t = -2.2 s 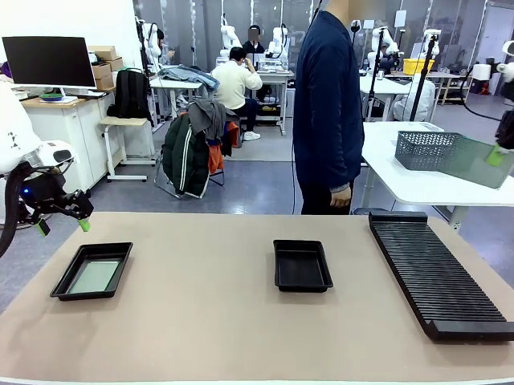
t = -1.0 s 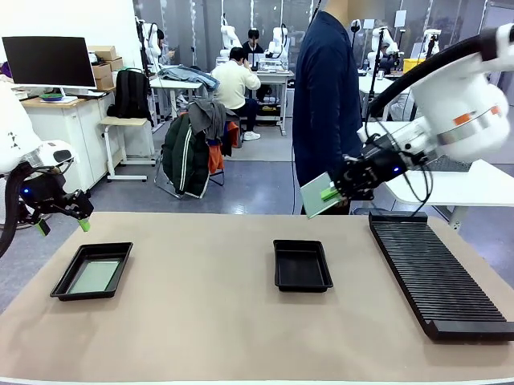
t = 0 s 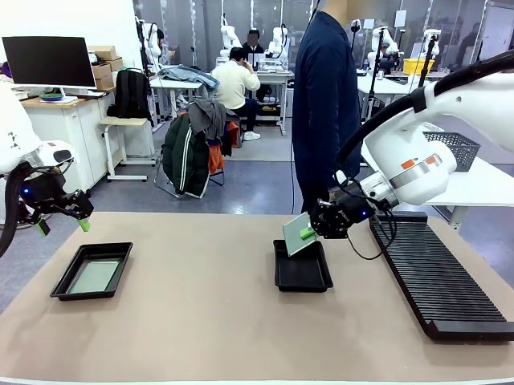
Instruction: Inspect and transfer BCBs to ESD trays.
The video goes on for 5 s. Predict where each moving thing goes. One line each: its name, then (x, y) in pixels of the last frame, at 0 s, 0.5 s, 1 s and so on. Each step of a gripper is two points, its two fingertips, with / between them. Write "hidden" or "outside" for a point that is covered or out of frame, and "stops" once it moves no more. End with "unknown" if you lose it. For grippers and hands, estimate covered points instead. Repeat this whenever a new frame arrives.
green circuit board: (300, 233) (296, 245) (294, 252) (293, 257) (296, 261) (296, 261) (296, 262) (298, 266) stops
robot's right gripper: (301, 238)/(301, 237) (296, 250)/(295, 249) (293, 256)/(293, 255) (293, 260)/(293, 260) (296, 265)/(295, 264) (296, 264)/(295, 264) (298, 266)/(293, 262) (312, 269)/(296, 256) (336, 260)/(307, 246) (352, 252)/(319, 242) (352, 253)/(319, 243)

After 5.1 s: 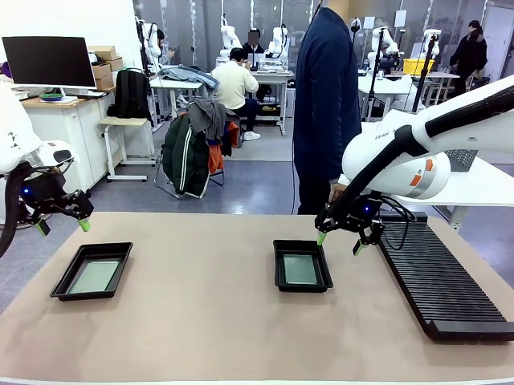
robot's left gripper: (85, 230)/(48, 233) (85, 230)/(48, 233) (85, 230)/(48, 233) (134, 207)/(98, 208) (204, 207)/(168, 209) (255, 230)/(220, 231) (282, 249)/(248, 248) (289, 258)/(257, 256) (290, 264)/(258, 262) stops
robot's right gripper: (352, 253)/(319, 243) (352, 253)/(319, 243) (352, 253)/(319, 243) (368, 244)/(338, 224) (416, 250)/(390, 224) (439, 257)/(416, 229) stops

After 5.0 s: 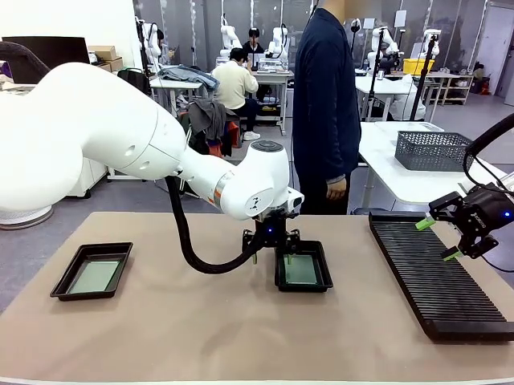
green circuit board: (300, 269) (300, 269) (300, 269) (299, 269) (297, 269) (297, 269) (297, 269) (294, 262) (281, 256) (249, 254) (208, 256)
black plastic tray: (302, 265) (302, 265) (302, 265) (301, 266) (299, 266) (298, 266) (298, 266) (295, 259) (280, 252) (247, 250) (205, 252)
robot's left gripper: (290, 264)/(259, 263) (289, 265)/(264, 264) (286, 267)/(268, 266) (280, 266)/(273, 266) (277, 266)/(276, 266) (277, 265)/(276, 265) (277, 265)/(276, 265) (276, 258)/(276, 258) (262, 253)/(261, 253) (228, 249)/(227, 249) (186, 250)/(185, 250)

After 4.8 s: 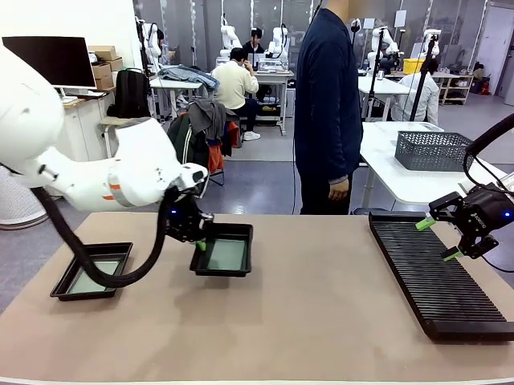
green circuit board: (226, 254) (190, 260) (172, 267) (164, 272) (163, 277) stops
black plastic tray: (223, 250) (186, 256) (168, 262) (159, 267) (159, 272) stops
robot's left gripper: (204, 249)/(203, 249) (166, 254)/(165, 254) (147, 261)/(146, 261) (138, 266)/(137, 266) (139, 275)/(138, 275) (140, 275)/(139, 275) (141, 275)/(138, 276) (146, 269)/(136, 271) (150, 260)/(128, 261) (147, 243)/(111, 242) (144, 231)/(107, 230)

